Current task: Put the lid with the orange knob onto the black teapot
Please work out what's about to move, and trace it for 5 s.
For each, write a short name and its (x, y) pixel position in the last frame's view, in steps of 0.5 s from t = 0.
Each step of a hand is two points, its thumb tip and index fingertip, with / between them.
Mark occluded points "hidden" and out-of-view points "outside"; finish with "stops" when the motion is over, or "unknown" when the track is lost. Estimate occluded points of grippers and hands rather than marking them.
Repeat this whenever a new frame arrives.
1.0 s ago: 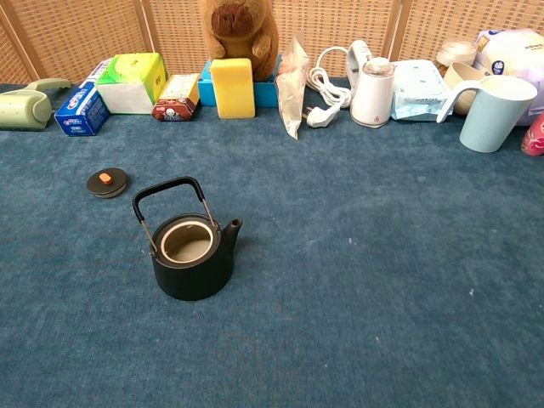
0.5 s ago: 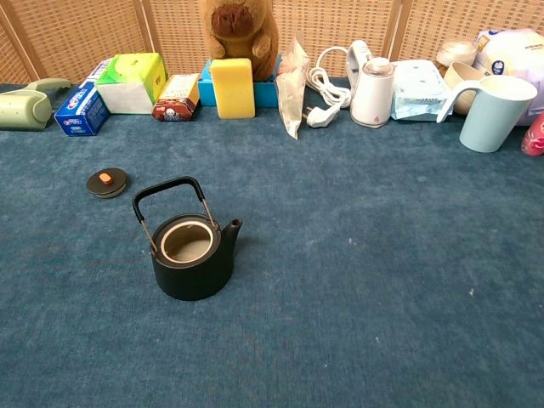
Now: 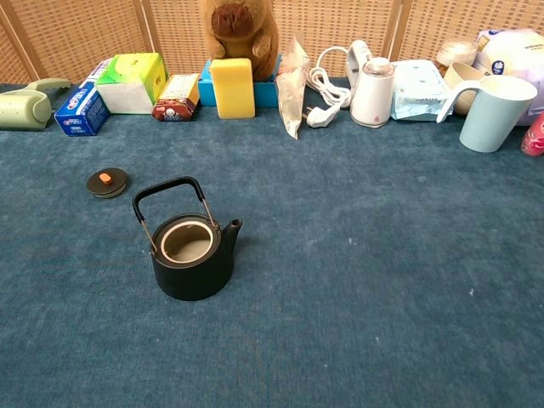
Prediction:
black lid with orange knob: (107, 183) (107, 183) (107, 183) (107, 183) (107, 183) (106, 184) (103, 179) (100, 156) (99, 145) (124, 173) (157, 210)
silver five-fingered robot hand: outside (4, 179)/(65, 116) (46, 186)/(101, 132) (73, 197)/(121, 147) (82, 199)/(124, 162) (85, 199)/(122, 170) (84, 193)/(119, 167) (81, 170)/(119, 144) (76, 160)/(125, 131) (96, 187)/(154, 157) (129, 221)/(188, 195)

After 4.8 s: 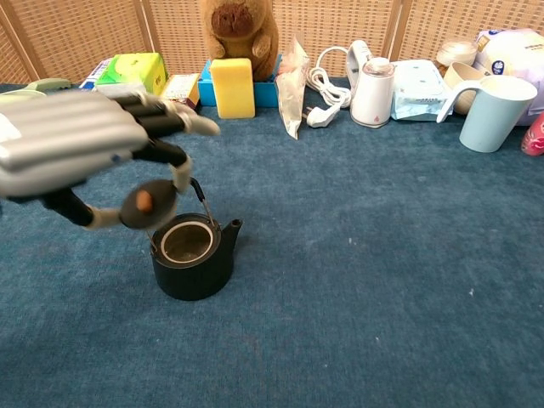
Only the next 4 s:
black lid with orange knob: (149, 205) (171, 217) (184, 224) (185, 226) (185, 231) (189, 229) (187, 241) stops
silver five-fingered robot hand: (119, 217)/(180, 190) (143, 228)/(199, 204) (157, 234)/(211, 212) (158, 235)/(212, 214) (156, 236)/(219, 205) (162, 226)/(230, 182) (149, 224)/(224, 178) (148, 214)/(237, 136) outside

